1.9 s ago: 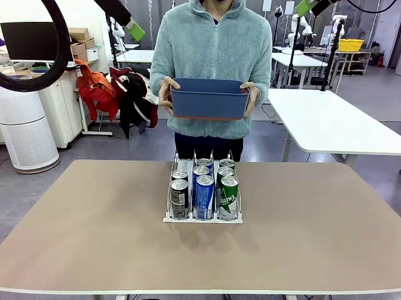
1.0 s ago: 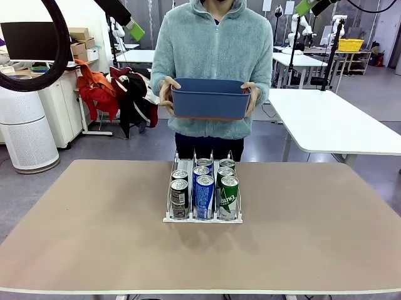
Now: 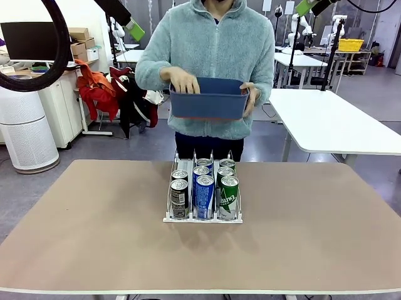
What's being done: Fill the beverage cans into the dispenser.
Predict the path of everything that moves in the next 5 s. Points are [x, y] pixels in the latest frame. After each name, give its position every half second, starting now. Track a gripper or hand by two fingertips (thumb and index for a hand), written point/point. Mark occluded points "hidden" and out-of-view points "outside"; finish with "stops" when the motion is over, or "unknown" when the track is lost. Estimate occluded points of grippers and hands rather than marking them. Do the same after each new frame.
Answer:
black Pepsi can with lime band: hidden [206, 79] [131, 65] [136, 81] [142, 76] [145, 76] [144, 75] stops
hand on the left: [192, 89]/[198, 94] [198, 79]/[202, 88] [147, 67]/[125, 79] [151, 82]/[128, 92] [157, 77]/[136, 88] [160, 77]/[138, 88] [159, 76]/[137, 86] stops
robot's left gripper: [141, 37]/[131, 25] [141, 37]/[131, 25] [141, 37]/[131, 25] [141, 37]/[131, 25] [141, 37]/[131, 25] [141, 37]/[131, 25] [135, 37]/[125, 25] [129, 51]/[117, 39] [132, 57]/[118, 43] [133, 60]/[119, 46] [134, 64]/[120, 51]

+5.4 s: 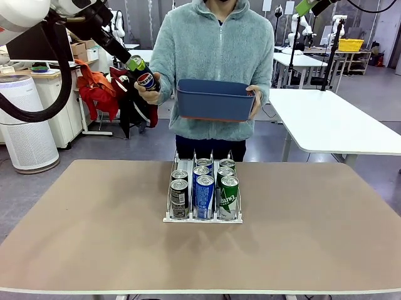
hand on the left: [157, 74]/[136, 86] [156, 74]/[135, 85] [155, 73]/[134, 84] [154, 73]/[133, 84] [154, 75]/[134, 86] [154, 77]/[134, 88] [154, 77]/[134, 88] [154, 77]/[134, 88] [155, 74]/[132, 90] [156, 69]/[128, 92] [160, 73]/[142, 98]
robot's left gripper: [135, 68]/[121, 55] [140, 72]/[126, 60] [144, 75]/[130, 63] [147, 77]/[133, 65] [147, 77]/[137, 69] [145, 78]/[136, 71] stops

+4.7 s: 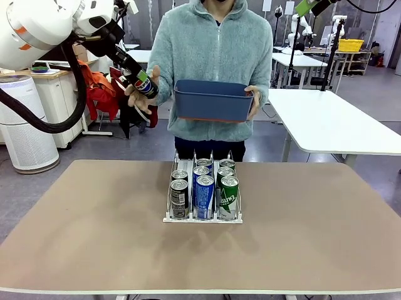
black Pepsi can with lime band: [141, 81] [141, 82] [142, 82] [143, 82] [147, 84] [150, 92] [150, 100] [150, 99] [151, 100] [164, 127] [173, 158]
hand on the left: [156, 67]/[127, 92] [163, 77]/[152, 102] [169, 87]/[177, 112] [174, 87]/[181, 111] [175, 87]/[181, 111] [178, 85]/[180, 110] [181, 85]/[184, 111] stops
robot's left gripper: [145, 79]/[136, 72] [145, 79]/[136, 72] [145, 79]/[136, 72] [146, 79]/[137, 73] [155, 79]/[144, 71] [158, 89]/[145, 80] [158, 97]/[144, 88] [159, 96]/[145, 87] [160, 97]/[146, 88] [175, 121]/[157, 112] [187, 163]/[170, 150]

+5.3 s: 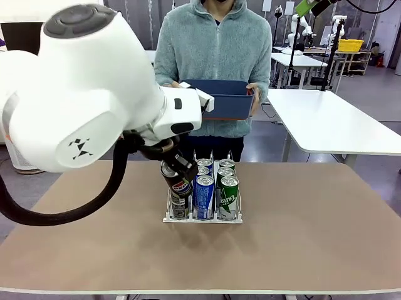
black Pepsi can with lime band: [177, 179] [179, 184] [179, 187] [181, 194] [181, 200] [178, 197] [175, 195] [174, 192] [175, 192] [176, 194] [177, 196]
black soda can: [180, 199] [180, 199] [180, 199] [180, 199] [180, 199] [180, 198] [180, 194] [180, 190] stops
black soda can: hidden hidden hidden hidden hidden [180, 187] [181, 184] [182, 180] stops
robot's left gripper: [189, 179]/[173, 166] [190, 184]/[174, 171] [190, 186]/[174, 174] [194, 191]/[178, 181] [192, 199]/[177, 190] [188, 195]/[174, 187] [184, 196]/[170, 188] [182, 190]/[168, 183] [184, 188]/[171, 181] [185, 192]/[171, 184] [187, 196]/[170, 188]

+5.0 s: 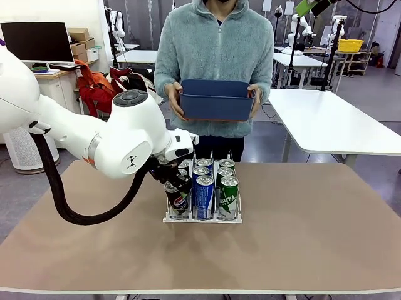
robot's left gripper: [187, 196]/[170, 188] [188, 199]/[166, 187] [190, 191]/[168, 178] [194, 182]/[171, 170] [194, 185]/[171, 172] [194, 185]/[171, 172] [195, 179]/[171, 168] [168, 141]/[147, 129] [139, 71]/[123, 64] [126, 33]/[111, 29] [126, 34]/[110, 29]

